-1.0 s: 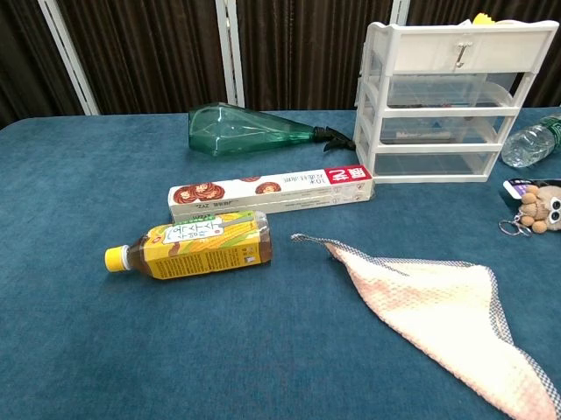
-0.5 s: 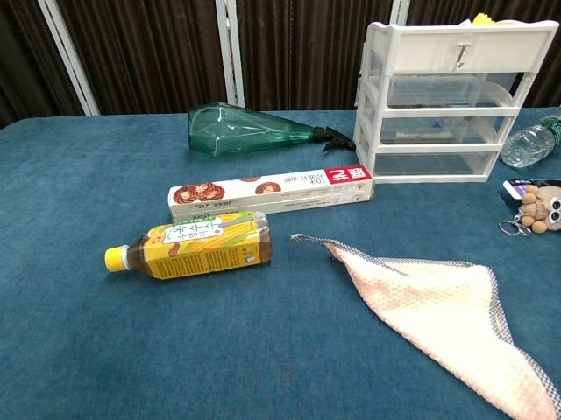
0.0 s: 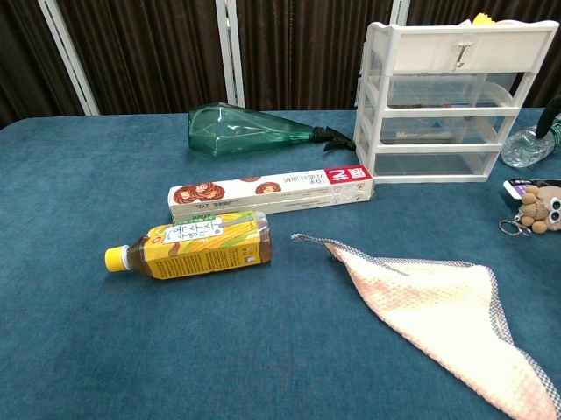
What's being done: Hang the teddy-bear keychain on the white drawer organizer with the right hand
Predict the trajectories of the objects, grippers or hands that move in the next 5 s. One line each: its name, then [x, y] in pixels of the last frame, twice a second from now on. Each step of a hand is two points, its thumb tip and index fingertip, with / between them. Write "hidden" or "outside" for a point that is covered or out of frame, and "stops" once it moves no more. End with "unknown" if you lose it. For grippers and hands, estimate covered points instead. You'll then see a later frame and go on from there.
teddy-bear keychain: [541, 210] [541, 210] [541, 210] [541, 210] [541, 210] [541, 210] [539, 210] [528, 210] [476, 191] [482, 139] [475, 114]
right robot hand: [559, 166]/[539, 136] [520, 220]/[511, 187] [510, 226]/[505, 202] [506, 233]/[501, 211] [507, 234]/[504, 216] [505, 235]/[503, 220] [501, 231]/[499, 216] [492, 215]/[489, 199] [484, 161]/[485, 143] [481, 102]/[487, 82] [477, 73]/[485, 54]

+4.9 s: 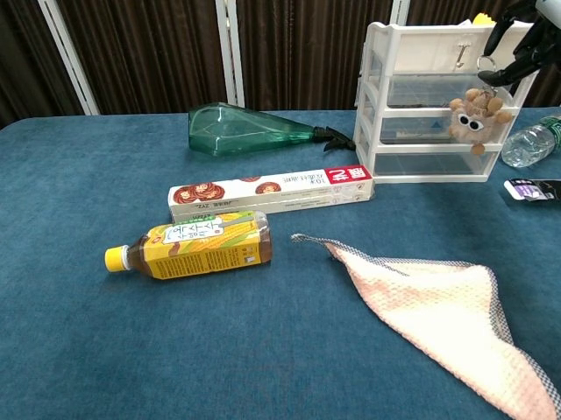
teddy-bear keychain: [478, 115] [466, 109] [466, 111] [465, 111] [472, 112] [474, 113] [466, 116] [456, 117] [439, 123] [444, 126] [444, 127]
right robot hand: [479, 74]/[486, 55] [469, 68]/[479, 49] [467, 70]/[477, 52] [465, 66]/[478, 49] [472, 65]/[488, 49] [473, 67]/[488, 50] [463, 71]/[478, 54] [454, 71]/[470, 55] [443, 74]/[461, 59] [440, 96]/[465, 70] [478, 73]/[515, 31]

